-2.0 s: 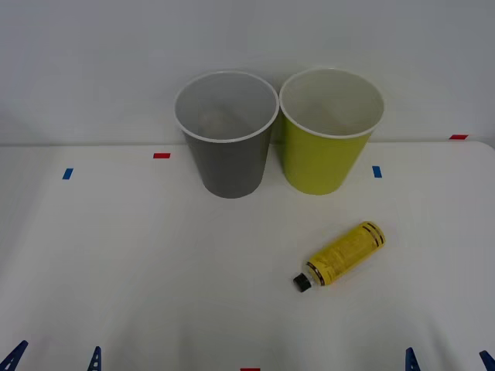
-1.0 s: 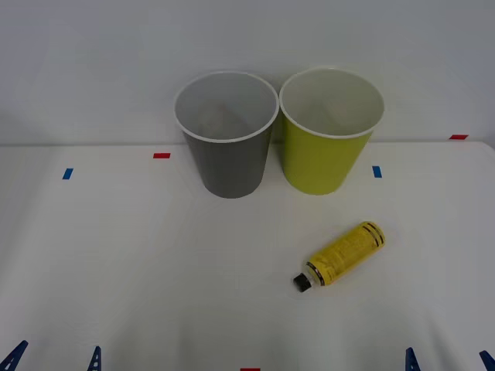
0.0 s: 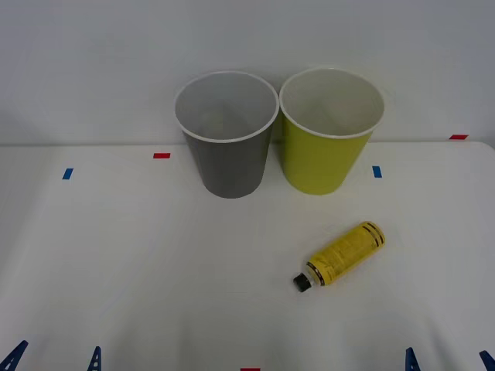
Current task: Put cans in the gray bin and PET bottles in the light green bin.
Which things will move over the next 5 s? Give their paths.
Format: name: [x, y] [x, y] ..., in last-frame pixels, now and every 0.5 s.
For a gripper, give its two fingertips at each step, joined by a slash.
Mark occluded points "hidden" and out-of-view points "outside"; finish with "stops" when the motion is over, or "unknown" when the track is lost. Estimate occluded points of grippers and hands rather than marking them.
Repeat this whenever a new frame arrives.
robot's right gripper: [413, 352]/[481, 353] [411, 356]/[479, 356] [433, 345]/outside [429, 304]/[479, 308] [412, 279]/[462, 279] [400, 238]/[442, 247] [405, 237]/[452, 261] [384, 226]/[423, 264] [372, 226]/[404, 272] [363, 220]/[392, 264] [343, 223]/[371, 265]

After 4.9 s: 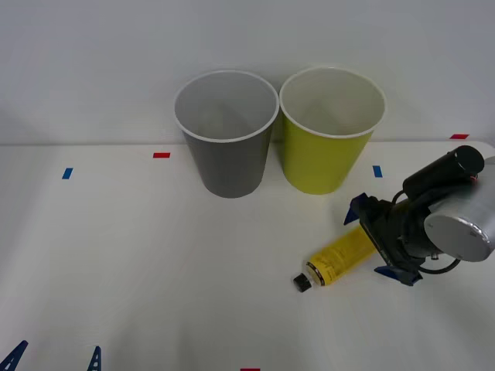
yellow-labeled PET bottle with black cap: [342, 255] [342, 255] [342, 255] [342, 256] [345, 259] [354, 259] [363, 260] [382, 260] [415, 256] [405, 215] [396, 186]
robot's right gripper: [345, 223]/[373, 266] [341, 225]/[369, 266] [341, 226]/[371, 266] [343, 230]/[373, 269] [353, 241]/[363, 255] [358, 246]/[362, 251] [364, 234]/[369, 238] [379, 229]/[385, 231] [401, 223]/[408, 222] [397, 188]/[404, 187] [385, 152]/[393, 151]

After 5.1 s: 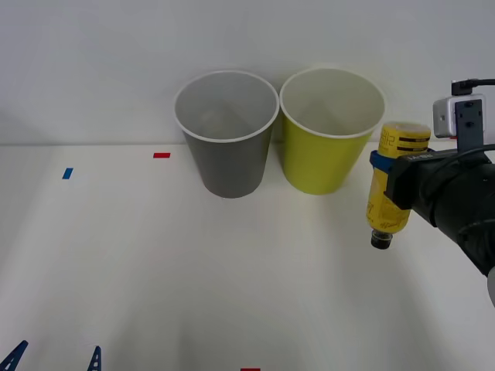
yellow-labeled PET bottle with black cap: [395, 182] [402, 210] [401, 175] [400, 135] [396, 71] [383, 18] [390, 2] [381, 3] [371, 19] [365, 30] [344, 82]
robot's right gripper: [386, 150]/[393, 149] [395, 175]/[402, 174] [401, 154]/[409, 155] [397, 100]/[405, 102] [396, 26]/[405, 28] outside outside outside outside outside outside

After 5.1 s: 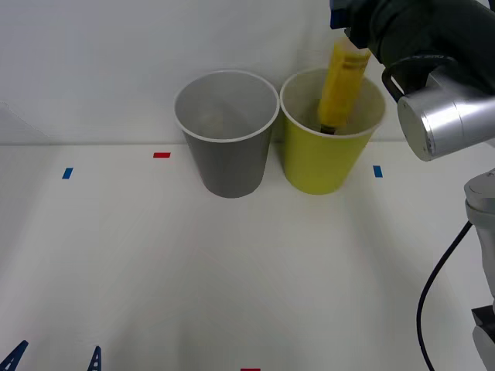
yellow-labeled PET bottle with black cap: [341, 90] [340, 132] stops
robot's right gripper: outside outside outside [377, 21]/[457, 14] [395, 92]/[467, 93] [406, 150]/[471, 155] [417, 135]/[490, 132] [420, 195]/[493, 184] [440, 254]/outside [443, 324]/outside [421, 344]/[487, 334]

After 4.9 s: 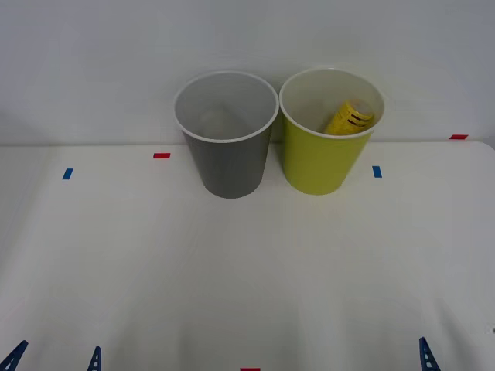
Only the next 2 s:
robot's right gripper: [427, 341]/[493, 331] [415, 347]/[478, 337] stops

